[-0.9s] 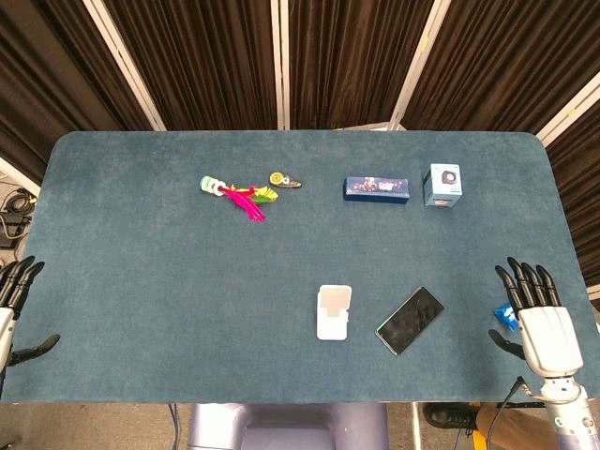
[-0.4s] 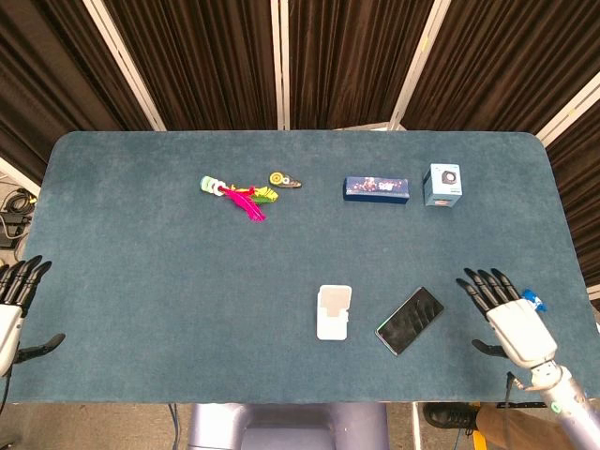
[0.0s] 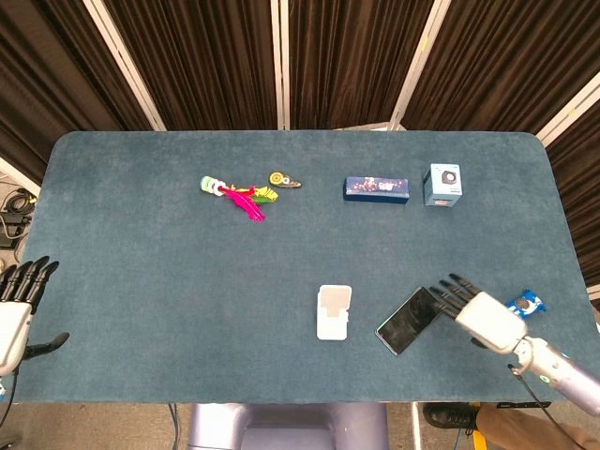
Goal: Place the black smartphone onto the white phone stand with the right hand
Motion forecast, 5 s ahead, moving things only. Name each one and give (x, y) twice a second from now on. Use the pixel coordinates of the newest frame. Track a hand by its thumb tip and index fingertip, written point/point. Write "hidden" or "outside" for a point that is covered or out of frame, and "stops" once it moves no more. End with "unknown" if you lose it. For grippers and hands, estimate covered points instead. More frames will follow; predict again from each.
black smartphone: (410, 321) (410, 321) (410, 321) (410, 321) (404, 324) (411, 304) (391, 289) (367, 282) (350, 288) (344, 292) (343, 294)
right robot hand: (472, 340)/(430, 303) (431, 329)/(394, 311) (419, 330)/(382, 309) (415, 333)/(379, 314) (414, 333)/(382, 322) (419, 315)/(386, 303) (407, 294)/(373, 285) (386, 281)/(355, 271) (368, 287)/(329, 282) (363, 288)/(324, 286) (363, 289)/(323, 288)

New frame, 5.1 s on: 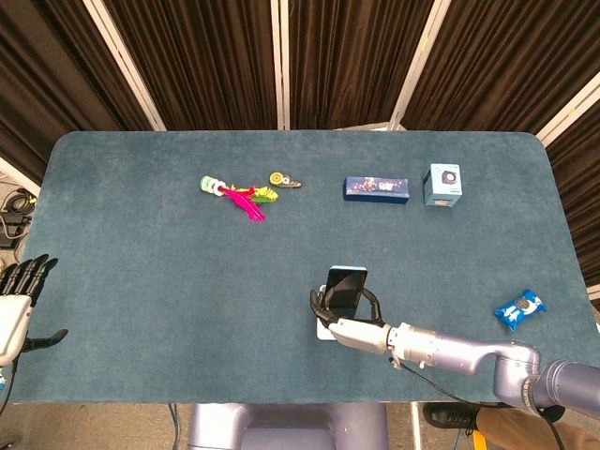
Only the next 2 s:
right robot hand: (363, 290)/(323, 288) (363, 291)/(324, 288) (361, 294)/(317, 292) (374, 290)/(333, 281) (447, 275)/(419, 233)

